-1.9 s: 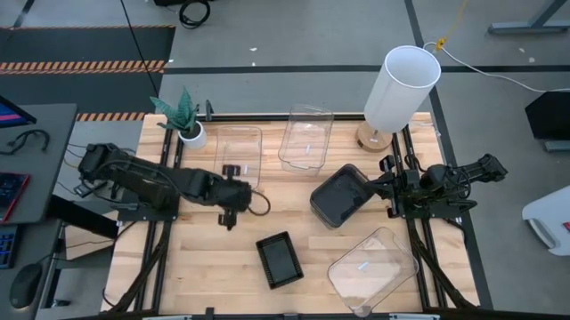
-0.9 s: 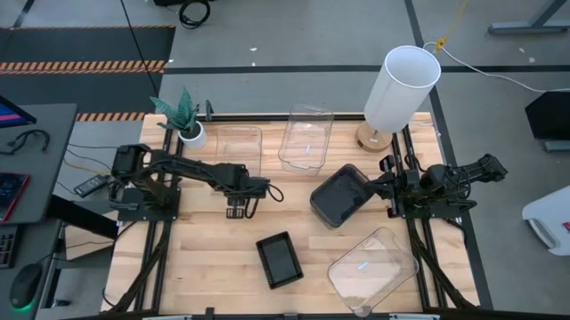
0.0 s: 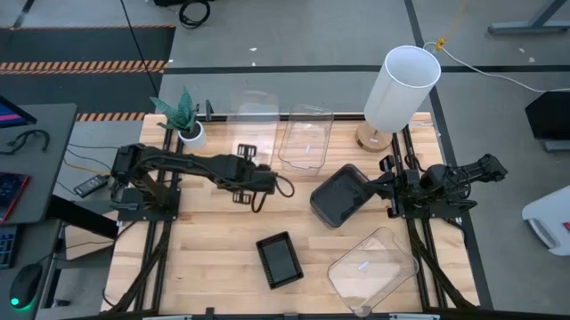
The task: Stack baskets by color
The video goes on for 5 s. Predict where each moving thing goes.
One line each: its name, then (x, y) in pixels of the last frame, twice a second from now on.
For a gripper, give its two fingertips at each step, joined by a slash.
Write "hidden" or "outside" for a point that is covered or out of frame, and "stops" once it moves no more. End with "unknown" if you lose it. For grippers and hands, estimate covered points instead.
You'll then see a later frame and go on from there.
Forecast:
small clear plastic bin: (252, 129) (300, 112) (292, 126) (283, 138) (274, 144) stops
small clear plastic bin: (305, 140) (305, 140) (294, 142) (282, 144) (274, 146) stops
robot's left gripper: (251, 169)/(251, 169) (296, 151)/(296, 151) (295, 157)/(295, 158) (267, 171)/(267, 171) (266, 162)/(263, 172) (282, 191)/(279, 202) (299, 240)/(296, 248) (281, 251)/(280, 254) (269, 225)/(269, 226) (256, 213)/(256, 215) (248, 208)/(248, 209)
robot's right gripper: (365, 184)/(365, 183) (365, 184)/(365, 183) (365, 184)/(365, 183) (365, 184)/(365, 183) (365, 184)/(365, 183) (365, 184)/(365, 183) (365, 184)/(365, 183) (367, 182)/(366, 181) (379, 169)/(379, 168) (352, 199)/(352, 198) (333, 228)/(333, 227)

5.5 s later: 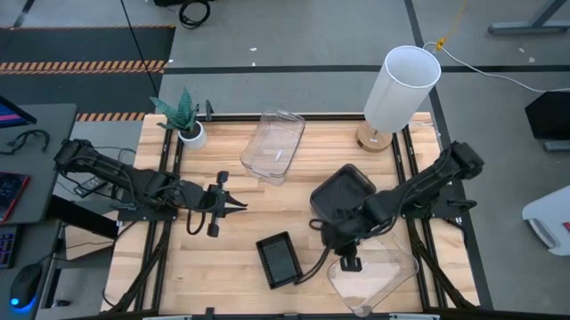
large clear plastic bin: (372, 271) (372, 271) (372, 271) (369, 273) (364, 275) (354, 275) (322, 270) (316, 265) (310, 260) stops
small black slotted basket: (280, 260) (280, 260) (280, 260) (280, 260) (280, 260) (276, 259) (259, 257) (254, 255) (248, 253) stops
robot's left gripper: (247, 207)/(247, 209) (247, 207)/(247, 209) (246, 207)/(246, 209) (246, 207)/(246, 209) (245, 209)/(245, 211) (245, 208)/(245, 212) (242, 219)/(241, 224) (239, 228)/(237, 235) (255, 245)/(253, 253) (281, 263)/(278, 273) (300, 272)/(296, 286)
robot's right gripper: (336, 254)/(335, 248) (345, 264)/(343, 256) (345, 259)/(343, 252) (346, 252)/(346, 252) (347, 252)/(347, 252) (344, 250)/(344, 250) (326, 241)/(326, 241) (316, 234)/(317, 233) (313, 224)/(317, 218) (334, 189)/(338, 183) (343, 187)/(346, 181)

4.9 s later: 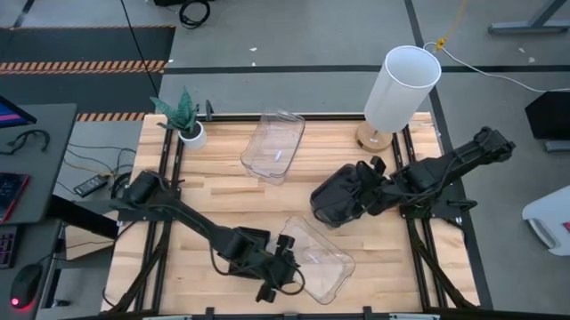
small clear plastic bin: (273, 145) (273, 145) (273, 145) (273, 145) (273, 145) (273, 145) (273, 145) (273, 145) (271, 148) (267, 149) (262, 150)
small clear plastic bin: (273, 148) (273, 148) (273, 148) (273, 148) (273, 148) (273, 148) (273, 148) (273, 148) (271, 150) (267, 152) (262, 152)
large clear plastic bin: (310, 260) (310, 260) (310, 260) (308, 258) (305, 251) (296, 208) (281, 131) (269, 126) (266, 138) (264, 142) (259, 144)
robot's left gripper: (298, 268)/(294, 282) (301, 280)/(297, 292) (300, 279)/(296, 289) (292, 274)/(291, 276) (287, 268)/(287, 269) (276, 236)/(275, 236) (291, 147)/(291, 148) (287, 133)/(288, 133) (284, 141)/(285, 142) (283, 151)/(284, 152) (268, 156)/(274, 159)
robot's right gripper: (341, 187)/(344, 181) (349, 187)/(352, 181) (350, 193)/(350, 189) (356, 189)/(355, 187) stops

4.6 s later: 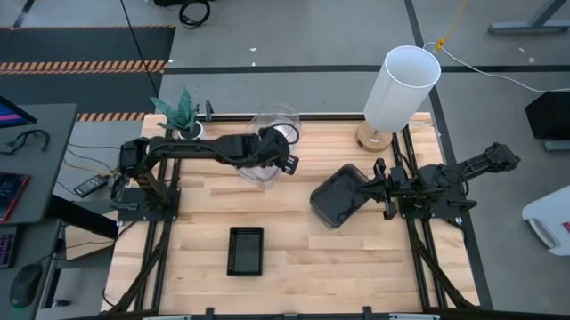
small clear plastic bin: (266, 149) (261, 150) (256, 150) stops
small clear plastic bin: (266, 152) (261, 152) (256, 153) stops
large clear plastic bin: (264, 142) (258, 144) (253, 147) stops
robot's left gripper: (282, 153)/(286, 154) (267, 158)/(271, 160) (262, 163)/(262, 164) (259, 156)/(268, 164) (289, 170)/(290, 178) (283, 203)/(282, 208) (254, 209)/(254, 211) (225, 220)/(224, 221) (221, 210)/(221, 210) (216, 198)/(216, 200) (213, 197)/(213, 199)

